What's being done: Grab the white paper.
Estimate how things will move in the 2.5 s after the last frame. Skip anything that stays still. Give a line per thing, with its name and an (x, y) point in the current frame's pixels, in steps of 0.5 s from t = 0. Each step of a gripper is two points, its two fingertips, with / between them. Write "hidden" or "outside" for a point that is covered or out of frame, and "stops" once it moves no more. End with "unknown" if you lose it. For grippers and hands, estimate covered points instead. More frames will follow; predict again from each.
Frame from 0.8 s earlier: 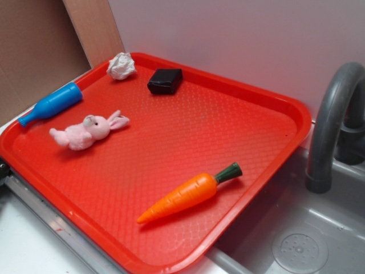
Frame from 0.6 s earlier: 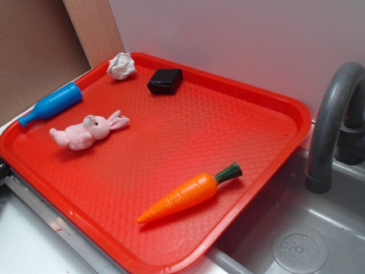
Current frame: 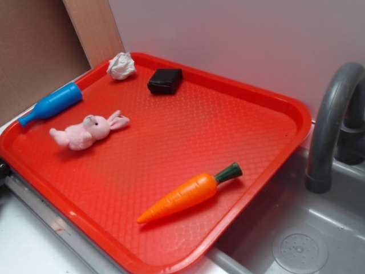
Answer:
black robot gripper: outside (82, 49)/(73, 41) (116, 88)/(108, 76) (133, 82)/(118, 66) (134, 83)/(117, 64) (128, 80)/(115, 65)

